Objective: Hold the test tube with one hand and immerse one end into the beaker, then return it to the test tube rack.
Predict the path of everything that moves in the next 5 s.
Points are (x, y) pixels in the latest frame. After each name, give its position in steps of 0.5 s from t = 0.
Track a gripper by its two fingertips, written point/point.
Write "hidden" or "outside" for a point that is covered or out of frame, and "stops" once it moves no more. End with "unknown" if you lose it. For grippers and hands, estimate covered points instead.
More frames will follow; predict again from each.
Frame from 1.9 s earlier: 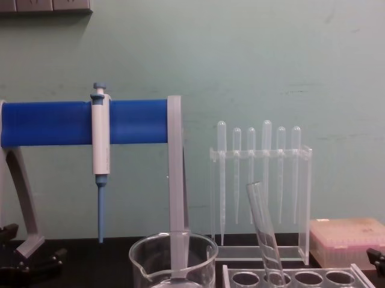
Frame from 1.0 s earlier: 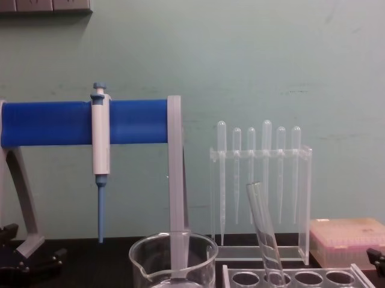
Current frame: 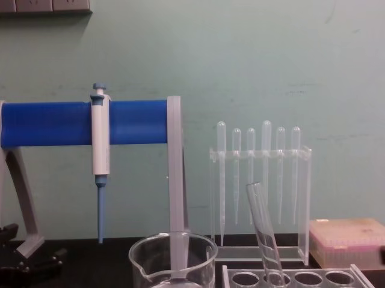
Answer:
glass test tube: (272, 262) (272, 262) (272, 262) (272, 262) (276, 246) (287, 206) (289, 192) stops
robot's right gripper: outside (277, 272)/(311, 234) (237, 241)/(275, 211) (239, 238)/(270, 218) (251, 233)/(263, 225) (267, 176)/(277, 173) (272, 151)/(282, 149) stops

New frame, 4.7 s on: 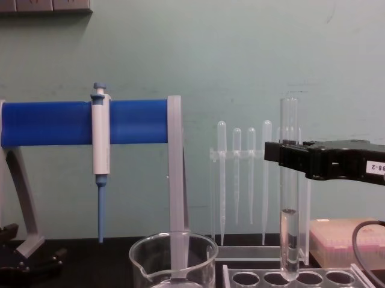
glass test tube: (289, 190) (289, 190) (289, 190) (289, 190) (285, 184) (280, 179) (246, 159) (188, 161) (170, 208) (174, 224) (177, 241)
robot's right gripper: (272, 152)/(282, 150) (272, 152)/(282, 150) (272, 152)/(282, 150) (272, 152)/(282, 150) (272, 152)/(282, 150) (272, 152)/(282, 150) (231, 114)/(242, 112) (157, 114)/(170, 112) (148, 196)/(161, 190) (158, 217)/(170, 211) (162, 215)/(174, 210)

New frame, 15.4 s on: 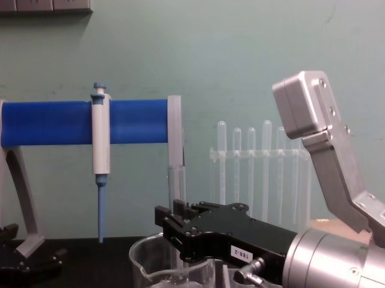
glass test tube: (179, 247) (180, 223) (188, 116) (263, 153) (290, 189) (289, 206) (284, 218) (280, 234) (272, 250) (268, 260) (267, 263)
robot's right gripper: (161, 215)/(173, 209) (162, 183)/(174, 178) (175, 78)/(188, 75) (252, 117)/(264, 113) (275, 159)/(286, 154) (269, 166)/(280, 162) (265, 183)/(276, 179) (260, 204)/(271, 199) (250, 217)/(261, 211) (240, 230)/(251, 223) (261, 233)/(292, 216)

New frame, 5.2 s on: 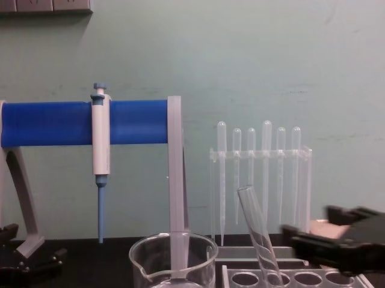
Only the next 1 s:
robot's right gripper: (288, 236)/(329, 215) (384, 242)/outside outside

